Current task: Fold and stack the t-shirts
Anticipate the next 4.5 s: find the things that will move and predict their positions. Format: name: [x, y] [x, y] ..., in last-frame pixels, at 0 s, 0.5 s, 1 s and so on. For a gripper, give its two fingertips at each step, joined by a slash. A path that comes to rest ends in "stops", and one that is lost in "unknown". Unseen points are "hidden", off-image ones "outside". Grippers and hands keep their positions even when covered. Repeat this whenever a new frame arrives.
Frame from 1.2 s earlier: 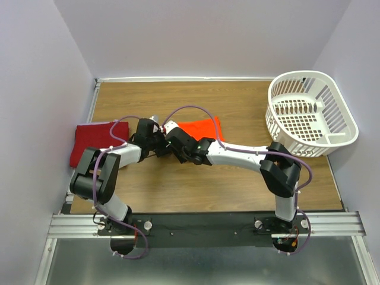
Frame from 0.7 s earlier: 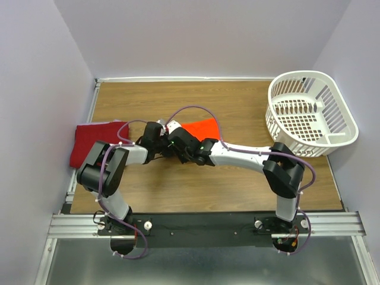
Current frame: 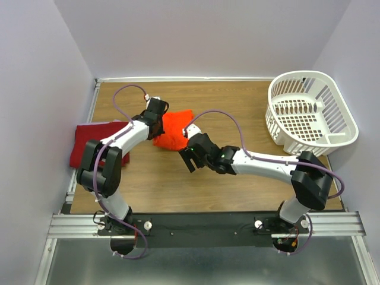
orange folded t-shirt: [173, 129] [135, 137] [113, 138] [106, 139] [102, 141] stops
robot's left gripper: [155, 132]/[155, 132] [122, 135]/[122, 135] [96, 131]/[96, 131] [86, 135]/[86, 135] [81, 137]/[81, 137] [71, 142]/[82, 140] [77, 123]/[92, 116] [95, 107]/[121, 104] [41, 139]/[67, 128] [38, 146]/[60, 132]
robot's right gripper: [188, 162]/[203, 152] [206, 160]/[222, 152] [203, 160]/[219, 153] [203, 160]/[219, 153] [203, 160]/[219, 153] [203, 161]/[219, 153] [206, 148]/[224, 143] [263, 102]/[283, 109] [318, 119]/[341, 128] [314, 125]/[339, 132]

